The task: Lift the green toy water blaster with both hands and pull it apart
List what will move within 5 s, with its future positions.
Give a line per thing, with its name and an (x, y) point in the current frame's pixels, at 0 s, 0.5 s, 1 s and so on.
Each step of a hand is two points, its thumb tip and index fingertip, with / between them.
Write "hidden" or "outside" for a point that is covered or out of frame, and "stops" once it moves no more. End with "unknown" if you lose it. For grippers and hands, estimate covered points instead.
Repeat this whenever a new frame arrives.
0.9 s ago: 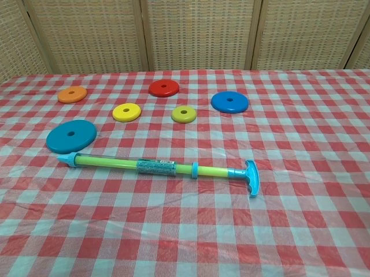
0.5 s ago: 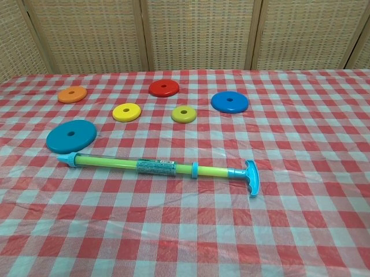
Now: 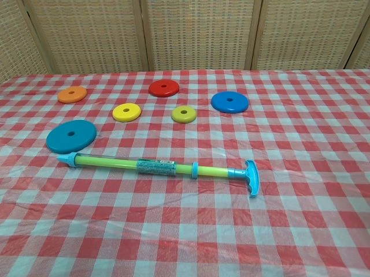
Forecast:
green toy water blaster: (158, 168) (158, 168) (158, 168) (158, 168) (158, 168) (159, 167) (161, 161) (165, 142) (160, 118) (166, 87) (177, 73)
right robot hand: outside (369, 133)/(347, 68) (272, 149)/(254, 85) (224, 157)/(218, 122) (227, 167)/(224, 147) (225, 178)/(224, 160) (228, 180)/(227, 167) (230, 166)/(232, 155) (237, 133)/(237, 121) (243, 94)/(243, 81) (254, 79)/(253, 66)

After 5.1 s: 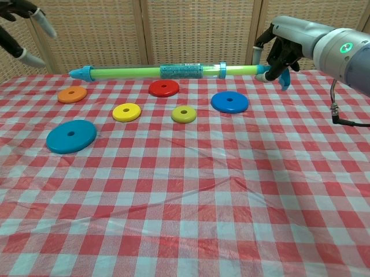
green toy water blaster: (180, 72) (183, 70) (184, 77) (187, 79) (190, 81) (190, 82) (189, 83) (191, 82) (197, 89) (212, 116) (211, 138)
left robot hand: (44, 65)/(54, 36) (84, 70)/(93, 53) (90, 75)/(96, 61) (99, 86)/(105, 70) (104, 86)/(109, 74) (100, 90)/(103, 79) (82, 99)/(85, 88) (58, 104)/(62, 92) (48, 108)/(54, 94) (46, 117)/(59, 90) (41, 113)/(58, 64)
right robot hand: (256, 77)/(255, 65) (261, 77)/(261, 65) (261, 84)/(261, 71) (264, 86)/(264, 73) (267, 89)/(266, 76) (271, 88)/(271, 76) (287, 82)/(288, 70) (315, 76)/(316, 64) (335, 79)/(335, 68) (348, 92)/(348, 74) (349, 96)/(344, 50)

